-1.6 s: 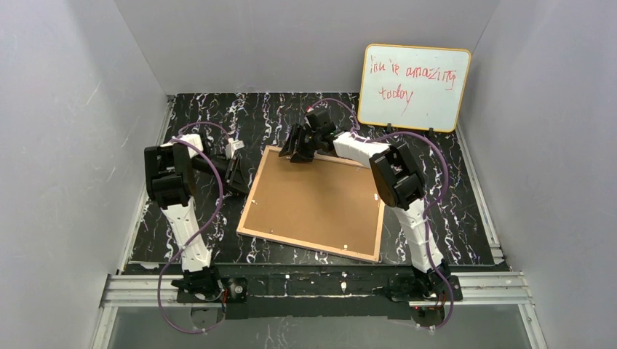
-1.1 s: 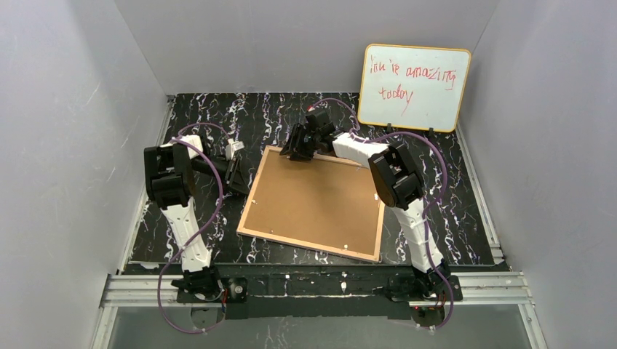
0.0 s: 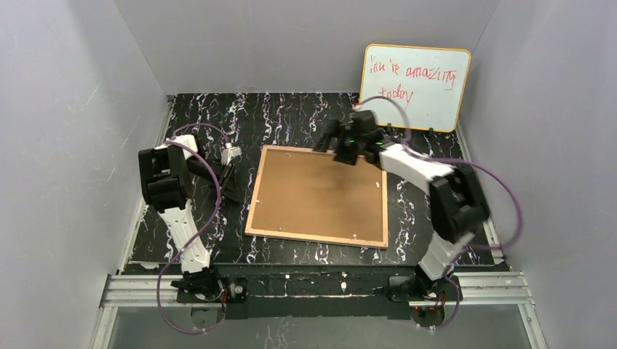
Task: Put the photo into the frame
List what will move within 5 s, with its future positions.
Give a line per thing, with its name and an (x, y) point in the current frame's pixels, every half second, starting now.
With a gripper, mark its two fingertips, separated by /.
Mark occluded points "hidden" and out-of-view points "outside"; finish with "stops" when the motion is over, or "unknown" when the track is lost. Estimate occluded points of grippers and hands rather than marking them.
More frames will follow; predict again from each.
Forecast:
wooden picture frame with photo: (320, 195) (302, 197) (285, 199) (273, 201) (273, 201) (272, 201) (287, 207) (300, 211) stops
robot's left gripper: (240, 201)/(242, 201) (243, 218)/(244, 218) (236, 228)/(237, 229) (248, 234)/(249, 237) (224, 170)/(227, 172) (194, 186)/(196, 186) (223, 211)/(225, 212) (244, 220)/(246, 220) stops
robot's right gripper: (311, 149)/(330, 159) (378, 168)/(396, 185) (339, 152)/(356, 165) (287, 129)/(306, 135) (333, 138)/(354, 147) (331, 200)/(350, 212) (328, 173)/(342, 189) (344, 150)/(359, 165) (285, 199)/(304, 203) (259, 227)/(276, 224) (247, 244)/(263, 240)

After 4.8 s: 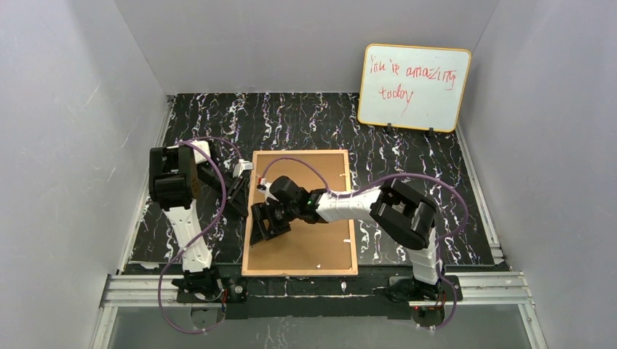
robot's left gripper: (246, 217)/(248, 217) (246, 217)/(249, 216) (247, 217)/(249, 217) (248, 218)/(250, 217) (249, 218)/(250, 218) (249, 218)/(250, 218) (249, 218)/(250, 218) (249, 218)/(250, 218) (249, 218)/(250, 217) (252, 204)/(253, 204) (256, 203)/(256, 203)
robot's right gripper: (251, 242)/(267, 238) (241, 247)/(257, 243) (239, 248)/(254, 244) (238, 248)/(254, 243) (242, 248)/(257, 245) (238, 250)/(254, 246) (237, 249)/(252, 245) (237, 248)/(252, 244) (236, 247)/(251, 243) (255, 182)/(270, 182) (262, 172)/(275, 174)

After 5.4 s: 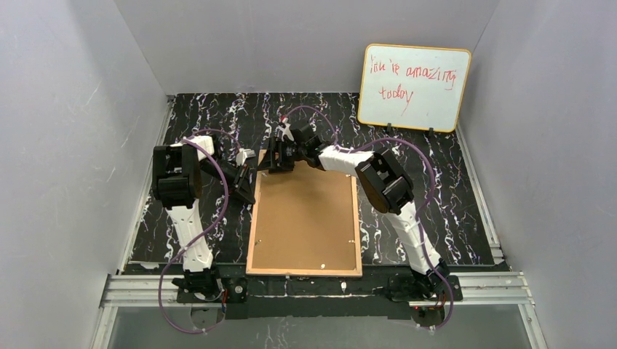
robot's right gripper: (258, 168)/(269, 170) (255, 171)/(265, 173) (254, 170)/(264, 173) (274, 156)/(286, 159) (278, 155)/(290, 157) (282, 157)/(294, 159) (283, 154)/(295, 156) (283, 151)/(294, 155) (286, 152)/(297, 157) (285, 151)/(295, 157) (283, 149)/(292, 155)

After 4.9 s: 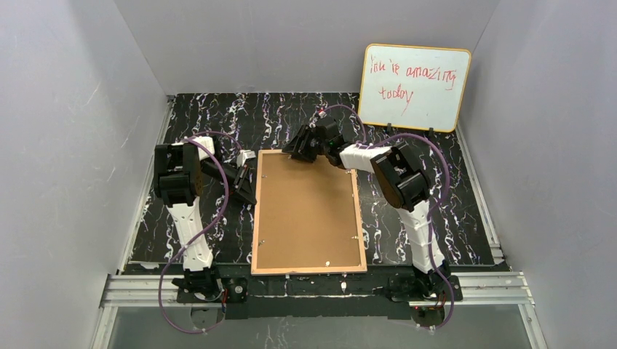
wooden picture frame with photo: (308, 210) (309, 209) (309, 206) (309, 203) (311, 202) (313, 201) (314, 200) (314, 200) (302, 194) (272, 174) (262, 165)
robot's left gripper: (257, 205)/(257, 205) (257, 205)/(257, 205) (257, 205)/(258, 205) (250, 199)/(251, 199) (208, 189)/(221, 184) (197, 188)/(214, 184) (192, 192)/(212, 188) (187, 190)/(208, 187) (196, 201)/(216, 196) (197, 185)/(216, 180) (191, 157)/(207, 151)
robot's right gripper: (283, 149)/(292, 155) (282, 149)/(291, 155) (278, 146)/(286, 153) (277, 148)/(289, 154) (239, 201)/(257, 195) (248, 216)/(263, 208) (255, 212)/(270, 204) (262, 209)/(271, 204) (256, 202)/(260, 200) (222, 158)/(226, 159) (238, 132)/(240, 134)

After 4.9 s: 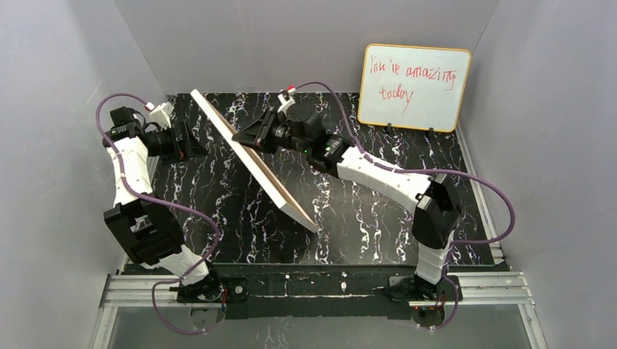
wooden picture frame with photo: (260, 166) (272, 159) (282, 156) (292, 154) (306, 151) (306, 164) (302, 176) (296, 180) stops
robot's left gripper: (191, 159)/(207, 153) (229, 125)/(246, 122) (252, 115)/(270, 115) (256, 120)/(275, 122) (247, 149)/(265, 153) (229, 157)/(248, 161) (227, 171)/(244, 176) (219, 172)/(236, 177) (212, 179)/(232, 184) (214, 181)/(235, 183) (217, 178)/(240, 178)
robot's right gripper: (234, 137)/(236, 139) (255, 119)/(257, 122) (274, 108)/(282, 117) (283, 122)/(294, 126) (310, 128)/(320, 129) (343, 162)/(352, 163) (335, 183)/(341, 186) (327, 187)/(337, 194) (329, 180)/(346, 191) (361, 168)/(385, 177) (415, 175)/(440, 188)

